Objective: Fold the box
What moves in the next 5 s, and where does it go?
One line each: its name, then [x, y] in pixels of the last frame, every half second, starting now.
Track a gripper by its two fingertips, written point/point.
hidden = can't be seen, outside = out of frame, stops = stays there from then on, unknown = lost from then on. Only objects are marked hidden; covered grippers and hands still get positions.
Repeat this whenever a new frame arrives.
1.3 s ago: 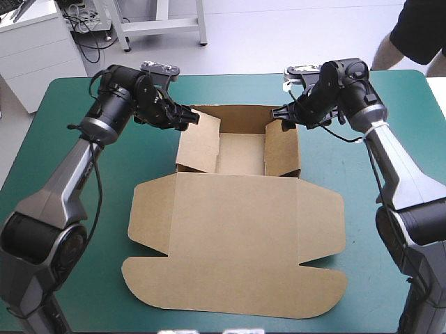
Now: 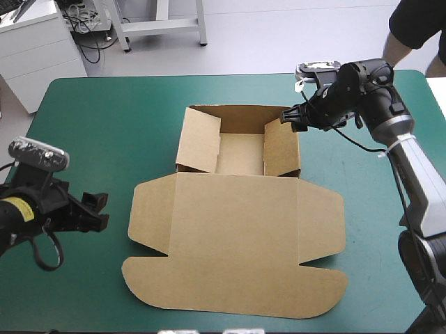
brown cardboard box: [237, 216] [237, 216] [238, 216] [260, 223] [311, 219] [353, 217] [372, 216] stops
left gripper: [68, 184]/[107, 195] [43, 218]/[85, 229] [43, 219]/[84, 230] [43, 219]/[84, 230] [46, 219]/[85, 231] [47, 220]/[85, 231] [45, 219]/[82, 230] [41, 217]/[79, 228] [33, 216]/[72, 226] [26, 211]/[67, 220] [22, 209]/[63, 218]
right gripper: [295, 131]/[319, 128] [286, 144]/[309, 142] [282, 155]/[303, 153] [298, 155]/[304, 154] [364, 158]/[371, 157] [417, 162]/[423, 162] [426, 159]/[443, 159] [418, 144]/[443, 145] [399, 125]/[428, 126] [375, 131]/[410, 131] [365, 168]/[406, 164]

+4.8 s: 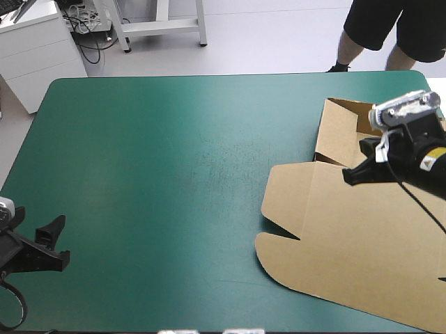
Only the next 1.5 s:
left gripper: [23, 207]/[64, 216] [22, 215]/[63, 224] [36, 237]/[74, 246] [56, 256]/[89, 266]
right gripper: [361, 141]/[400, 140] [370, 210]/[413, 207] [365, 248]/[411, 262] [358, 262]/[403, 275]

